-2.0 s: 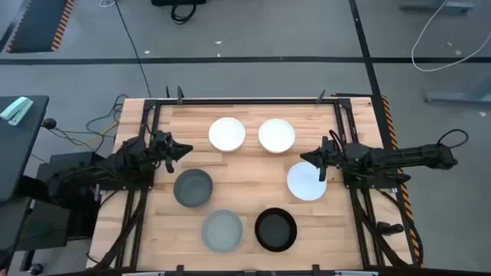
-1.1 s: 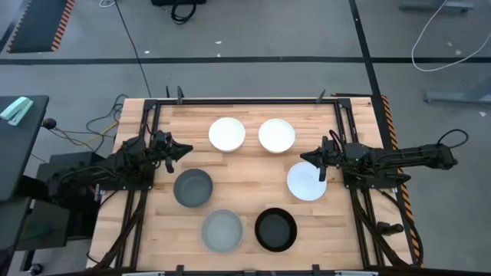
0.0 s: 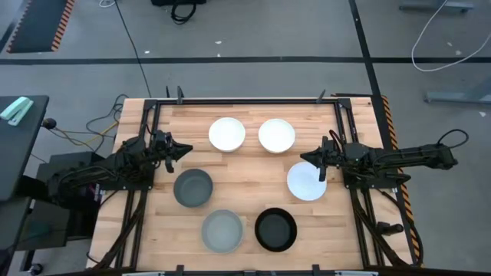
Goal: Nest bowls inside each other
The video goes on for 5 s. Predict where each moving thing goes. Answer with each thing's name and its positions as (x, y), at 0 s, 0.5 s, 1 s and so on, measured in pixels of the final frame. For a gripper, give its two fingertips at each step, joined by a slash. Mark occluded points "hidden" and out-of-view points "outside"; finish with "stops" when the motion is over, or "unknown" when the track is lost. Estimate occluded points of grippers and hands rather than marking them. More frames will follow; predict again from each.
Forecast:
robot's left gripper: (193, 147)/(193, 147) (193, 147)/(193, 147) (183, 130)/(183, 130) (167, 121)/(166, 121) (181, 121)/(182, 122) (191, 125)/(191, 126) (190, 125)/(191, 126) (190, 129)/(190, 130) stops
robot's right gripper: (300, 155)/(300, 155) (300, 155)/(300, 155) (301, 148)/(301, 148) (309, 139)/(309, 139) (311, 133)/(311, 133) (323, 120)/(324, 120) (317, 118)/(321, 114) (306, 123)/(311, 120) (296, 127)/(300, 124) (287, 131)/(291, 129) (289, 126)/(293, 124)

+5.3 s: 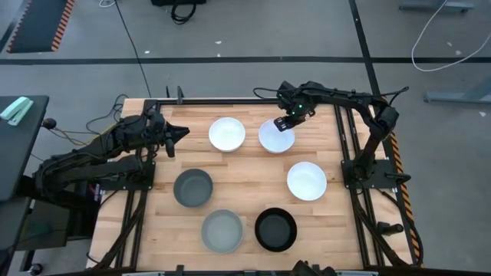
white bowl: (276, 136) (278, 135) (279, 134) (279, 133) (278, 134) (276, 134) (276, 135) (276, 136) (280, 142) (289, 156) (298, 171)
robot's right gripper: (286, 129)/(290, 127) (286, 128)/(291, 126) (289, 124)/(293, 122) (290, 126)/(294, 124) (291, 135)/(295, 133) (287, 133)/(288, 133) (286, 131)/(286, 131) (286, 120)/(286, 120) (290, 135)/(290, 135) (309, 161)/(309, 161) (309, 170)/(309, 170)

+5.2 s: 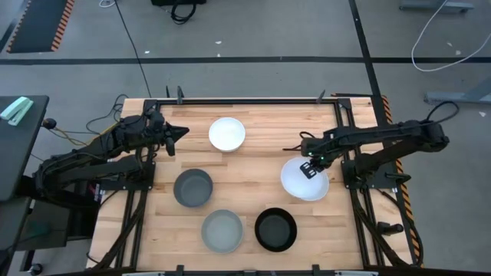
white bowl: (302, 176) (308, 176) (308, 177) (294, 180) (275, 173) (262, 173) (258, 173) (259, 176) stops
white bowl: (309, 181) (309, 181) (307, 181) (294, 182) (275, 176) (262, 175) (258, 174) (259, 176) stops
robot's left gripper: (190, 129)/(190, 129) (190, 129)/(190, 129) (190, 129)/(190, 129) (190, 129)/(190, 129) (190, 129)/(190, 129) (190, 129)/(190, 129) (190, 129)/(190, 129) (190, 129)/(190, 129) (199, 131)/(199, 131) (201, 125)/(202, 125) (203, 109)/(204, 109)
robot's right gripper: (314, 170)/(315, 170) (324, 170)/(324, 170) (322, 172)/(322, 172) (305, 174)/(305, 174) (286, 165)/(286, 165) (267, 162)/(267, 162) (268, 162)/(268, 162) (267, 166)/(269, 164) (266, 170)/(270, 165) (270, 163)/(274, 159) (275, 155)/(279, 152)

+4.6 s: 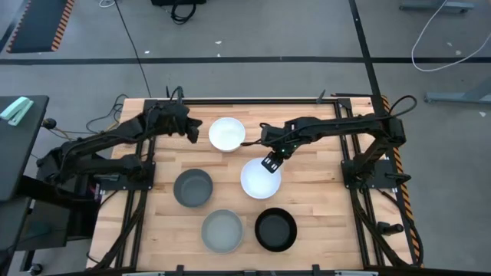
white bowl: (227, 134) (227, 134) (227, 134) (227, 134) (227, 134) (227, 136) (226, 138) (226, 138) (230, 130) (242, 142) (256, 159)
robot's left gripper: (203, 120)/(204, 121) (205, 108)/(206, 109) (212, 115)/(213, 116) (212, 119)/(214, 120) (212, 118)/(215, 120) (213, 127)/(217, 130) (215, 133)/(218, 135) (216, 133)/(217, 133) (219, 125)/(219, 125) (231, 115)/(231, 115) (249, 144)/(249, 144)
robot's right gripper: (272, 162)/(276, 158) (276, 154)/(280, 150) (281, 150)/(285, 146) (280, 151)/(284, 147) (280, 151)/(284, 147) (281, 153)/(284, 149) (282, 153)/(286, 149) (287, 157)/(291, 154) (285, 155)/(290, 152) (291, 154)/(295, 150) (312, 157)/(314, 153)

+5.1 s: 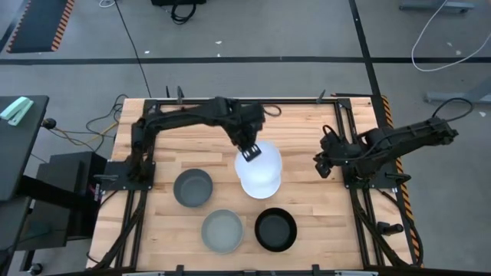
white bowl: (259, 163) (260, 169) (261, 175) (262, 180) (263, 183) stops
robot's left gripper: (251, 150)/(251, 150) (253, 158)/(253, 158) (253, 161)/(253, 161) (252, 166)/(252, 166) (255, 169)/(255, 170) (254, 169)/(256, 171) (260, 163)/(263, 168) (248, 149)/(252, 154) (244, 160)/(246, 166) (235, 149)/(239, 154) (207, 151)/(211, 155)
robot's right gripper: (314, 160)/(316, 157) (314, 163)/(316, 161) (313, 164)/(315, 161) (313, 164)/(314, 161) (313, 166)/(315, 164) (313, 166)/(314, 164) (313, 166)/(314, 164) (312, 166)/(314, 164) (312, 169)/(313, 166) (313, 172)/(314, 170) (311, 174)/(313, 171)

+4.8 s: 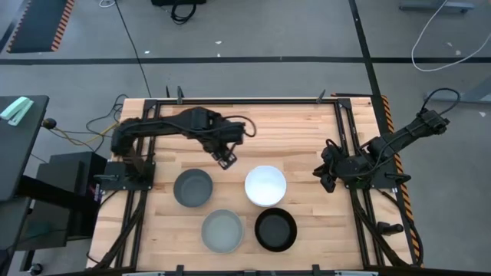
dark gray bowl: (193, 188) (193, 188) (193, 188) (193, 188) (193, 188) (193, 189) (194, 189) (196, 188) (202, 181) (213, 164) (222, 153)
robot's left gripper: (216, 148)/(220, 152) (196, 157)/(200, 161) (190, 168)/(193, 172) (185, 173)/(188, 176) (186, 171)/(189, 173) (187, 170)/(189, 172) (185, 177)/(188, 179) (188, 178)/(188, 179) (191, 174)/(191, 174) (200, 152)/(200, 152) (214, 145)/(214, 145)

